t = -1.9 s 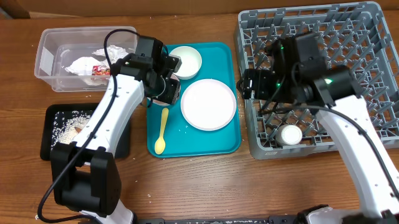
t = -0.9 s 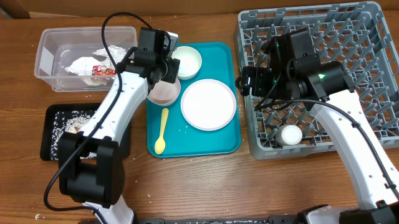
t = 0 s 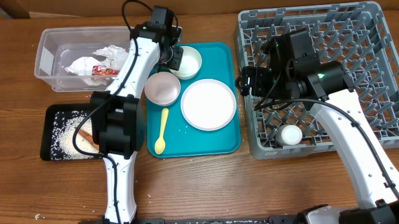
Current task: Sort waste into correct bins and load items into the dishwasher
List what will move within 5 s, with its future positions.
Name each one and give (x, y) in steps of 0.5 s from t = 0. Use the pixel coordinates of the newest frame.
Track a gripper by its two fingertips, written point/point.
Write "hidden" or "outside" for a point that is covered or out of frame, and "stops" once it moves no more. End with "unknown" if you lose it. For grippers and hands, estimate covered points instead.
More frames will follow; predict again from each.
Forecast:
white bowl: (185, 62) (185, 62) (185, 62) (185, 62) (185, 63) (186, 64) (186, 65) hidden hidden (293, 3) (282, 14)
robot's left gripper: (166, 61)/(178, 64) (163, 60)/(175, 62) (173, 61)/(185, 64) (175, 69)/(187, 71) (110, 16)/(149, 19) (96, 30)/(136, 30) stops
robot's right gripper: (237, 84)/(264, 87) (237, 86)/(264, 88) (236, 84)/(263, 86) (225, 64)/(250, 66) (200, 53)/(217, 57) (192, 60)/(204, 63) (202, 65)/(203, 66) (224, 42)/(224, 42) outside outside (293, 18)/(293, 18)

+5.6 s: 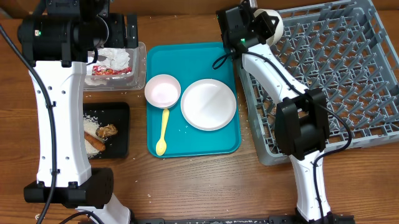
white bowl: (268, 27) (271, 26) (270, 30) (261, 36) (254, 40) (251, 41) stops
robot's right gripper: (278, 21)/(278, 21) (281, 19)/(281, 19) (278, 23)/(278, 23) (259, 28)/(263, 24) (246, 35)/(260, 21) (207, 61)/(231, 41) (159, 93)/(182, 76) (171, 63)/(196, 59) (172, 64)/(194, 63) (171, 64)/(191, 64) (170, 76)/(188, 75)

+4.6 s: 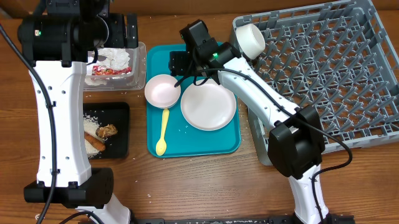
pink bowl: (163, 91) (163, 91) (163, 91) (163, 91) (165, 90) (209, 54) (269, 26) (294, 44) (286, 56) (274, 60) hidden
robot's right gripper: (171, 66)/(191, 66) (171, 81)/(187, 81) (178, 86)/(185, 86) (181, 88)/(184, 88) (181, 90)/(181, 90) (222, 51)/(222, 51) (330, 26)/(330, 26) (306, 48)/(307, 48) (295, 56)/(295, 56) (284, 66)/(284, 66) (245, 84)/(268, 73)

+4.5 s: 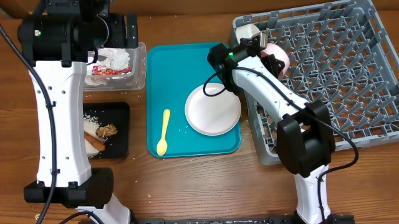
pink bowl: (274, 60) hidden hidden (262, 82) stops
pale pink plate: (213, 109) (213, 109) (213, 109) (213, 109) (211, 111) (209, 113) (208, 114) (197, 114) (195, 108) (211, 87) (232, 59)
robot's right gripper: (284, 66)/(284, 66) (245, 84)/(268, 73) (201, 84)/(230, 78) (209, 116)/(227, 121) (211, 122)/(226, 129) (202, 120)/(219, 123) (217, 121)/(232, 127) (217, 129)/(224, 132) (217, 119)/(217, 119) (233, 92)/(234, 92) (251, 59)/(251, 59)

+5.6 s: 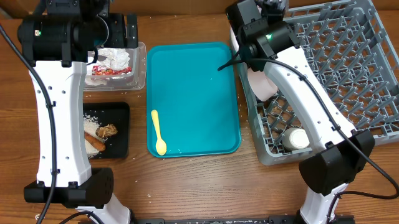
pale pink plate: (257, 26) (288, 14) (301, 23) (296, 44) (293, 48) stops
yellow spoon: (158, 133) (158, 133) (158, 133) (158, 133) (158, 133) (158, 133) (158, 133) (162, 128) (183, 101) (203, 75) (254, 74)
robot's right gripper: (286, 32)/(286, 32) (324, 22)/(325, 22) (321, 40)/(321, 40) (299, 52)/(316, 54) (257, 39)/(288, 42) (168, 105)/(189, 100) (155, 128)/(170, 122) (158, 136)/(166, 133) (166, 131)/(168, 131) (186, 107)/(186, 107) (313, 56)/(314, 56)

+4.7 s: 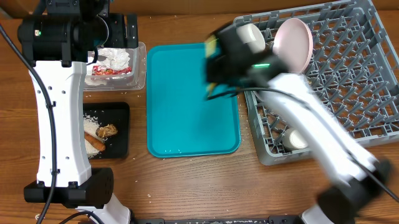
yellow spoon: (211, 64) (283, 81) (305, 95) (302, 99) stops
robot's left gripper: (96, 30)/(136, 30) (96, 30)/(136, 30) (96, 30)/(136, 30) (96, 30)/(136, 30) (96, 30)/(136, 30) (96, 30)/(136, 30) (96, 30)/(136, 30) (96, 30)/(136, 30) (87, 12)/(129, 14) (95, 81)/(137, 87) (104, 122)/(142, 126)
robot's right gripper: (212, 71)/(213, 71) (326, 76)/(326, 77) (311, 84)/(315, 89) (346, 79)/(379, 108) (379, 100)/outside (312, 116)/(340, 126) (303, 120)/(331, 127) stops

